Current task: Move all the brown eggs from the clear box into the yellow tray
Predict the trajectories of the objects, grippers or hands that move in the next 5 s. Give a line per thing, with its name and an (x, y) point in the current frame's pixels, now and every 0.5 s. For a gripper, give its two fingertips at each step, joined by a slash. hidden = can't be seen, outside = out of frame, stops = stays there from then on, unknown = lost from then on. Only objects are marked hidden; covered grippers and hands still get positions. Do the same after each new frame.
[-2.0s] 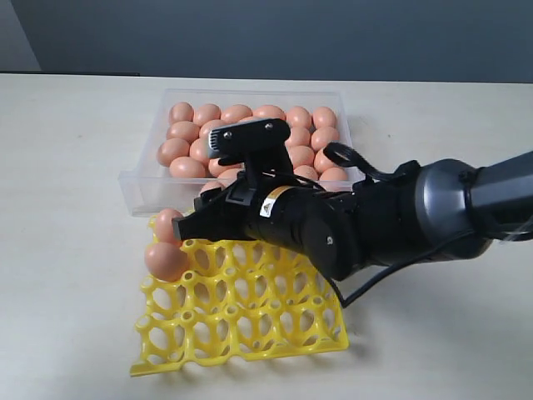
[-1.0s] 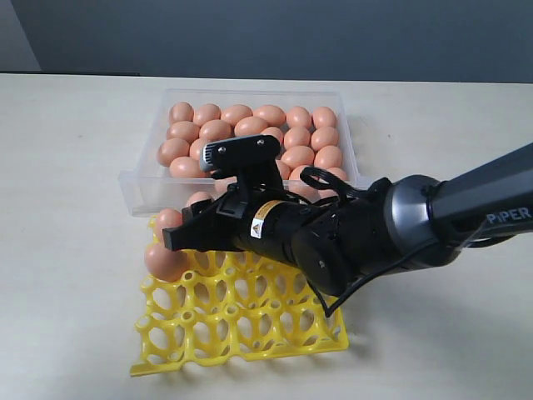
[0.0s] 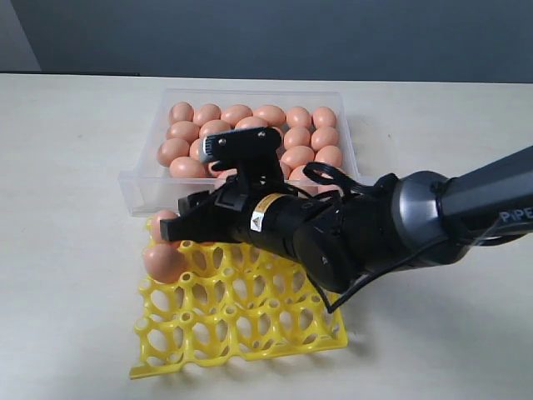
brown egg: (234, 181) (234, 181) (234, 181) (231, 176) (232, 173) (230, 162) (230, 162) (231, 163) (237, 167) stops
robot's right gripper: (180, 207)/(217, 198) (235, 98)/(266, 97) (217, 139)/(251, 129) (209, 164)/(241, 158) (221, 155)/(225, 155) (206, 126)/(237, 119) (217, 146)/(245, 137) (219, 149)/(244, 134) (220, 157)/(242, 138) (218, 158)/(237, 136) (220, 167)/(233, 142)

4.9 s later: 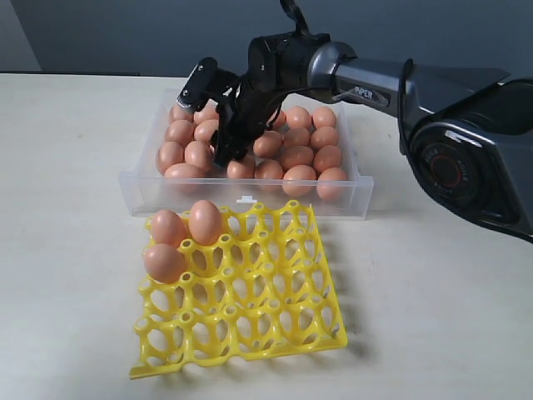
brown egg: (241, 169) (234, 171) (230, 171) (236, 170) (241, 172) (166, 100) (166, 59) (208, 98) (237, 163) (246, 194) (242, 201)
brown egg: (269, 174) (268, 176) (268, 176) (270, 174) (271, 173) (264, 172) (241, 169) (233, 164) (240, 157) stops
robot's right gripper: (219, 163)/(233, 138) (215, 179)/(226, 158) (208, 131)/(238, 116) (209, 162)/(241, 151) (220, 176)/(251, 164) (176, 111)/(208, 102) (126, 6)/outside (208, 127)/(247, 115) (230, 185)/(264, 173) (229, 195)/(262, 184) (225, 212)/(257, 201)

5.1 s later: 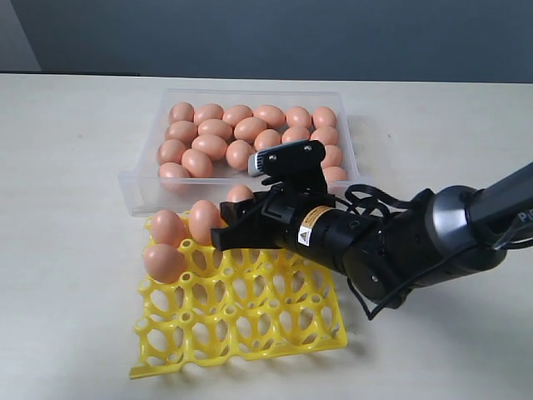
brown egg: (241, 202) (240, 208) (239, 212) (240, 216) stops
brown egg: (239, 155) (239, 155) (239, 155) (239, 155) (239, 155) (240, 154) (240, 153) (241, 152) (239, 146) (208, 66) (256, 114)
robot's right gripper: (222, 209)/(255, 199) (222, 217)/(254, 206) (221, 216)/(254, 207) (219, 213)/(253, 201) (254, 119)/(287, 117) (228, 121)/(257, 116) (228, 152)/(255, 147) (228, 154)/(254, 150) (225, 147)/(251, 142) (199, 52)/(233, 47) (298, 159)/(331, 152)

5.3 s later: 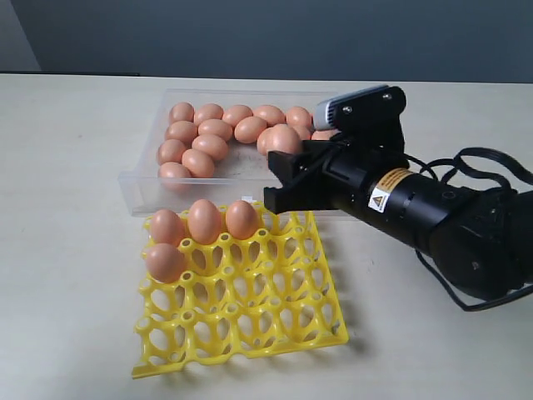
brown egg: (205, 223) (205, 223) (205, 223) (212, 222) (218, 221) stops
brown egg: (242, 219) (242, 219) (242, 219) (249, 221) (256, 222) stops
brown egg: (285, 143) (271, 158) (274, 189) (295, 206) (304, 219) (304, 241) (303, 254) (298, 244) (299, 237) (300, 223) (297, 212)
robot's right gripper: (271, 160)/(304, 149) (252, 168)/(283, 156) (262, 204)/(292, 194) (278, 221)/(311, 216) (290, 219)/(321, 212) (288, 253)/(316, 244) (288, 258)/(315, 249) (283, 247)/(309, 237) (287, 242)/(313, 231) (284, 229)/(310, 219) (282, 230)/(308, 219)

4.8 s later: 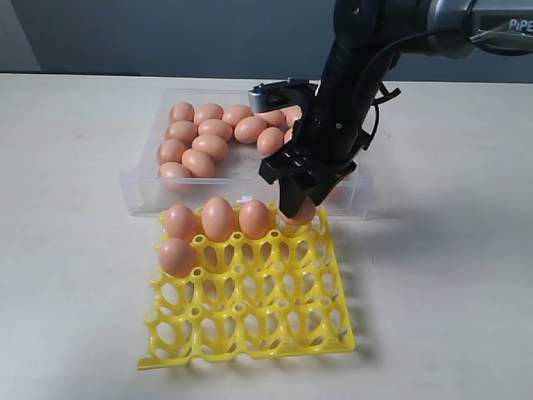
brown egg: (297, 209) (297, 216) (297, 224) (295, 227) (292, 227) stops
brown egg: hidden hidden (296, 157) (296, 157) (296, 157) (296, 157) (296, 157) (291, 159) (271, 165) (266, 169) (258, 157)
yellow egg tray: (247, 284) (246, 286) (246, 288) (243, 289) (240, 290) stops
robot's right gripper: (283, 215)/(309, 204) (282, 231)/(308, 221) (282, 231)/(308, 220) (271, 231)/(302, 221) (274, 175)/(309, 160) (253, 119)/(290, 108) (271, 144)/(304, 129) (275, 167)/(307, 153) (245, 170)/(280, 167) (242, 170)/(273, 170) (244, 169)/(275, 169)

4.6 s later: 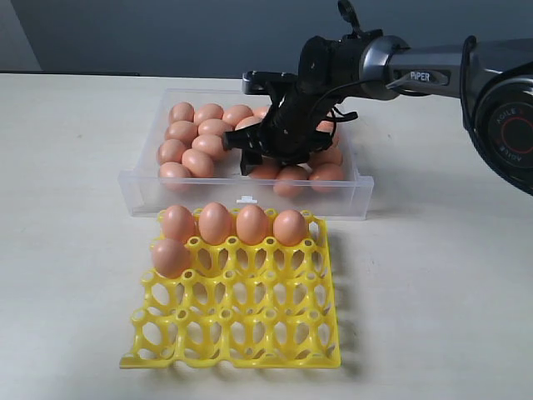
brown egg: (265, 169) (257, 156) (255, 142) (262, 126) (241, 183) (227, 233) (223, 237) (211, 258) stops
brown egg: (291, 181) (284, 171) (279, 163) (278, 157) stops
robot's right gripper: (242, 171)/(273, 170) (242, 165)/(273, 166) (226, 130)/(258, 132) (232, 126)/(263, 118) (218, 210)/(237, 176) (219, 257)/(223, 217) (216, 258)/(222, 218) (228, 236)/(233, 185) (226, 133)/(258, 105) (250, 142)/(281, 129) (257, 168)/(285, 153)

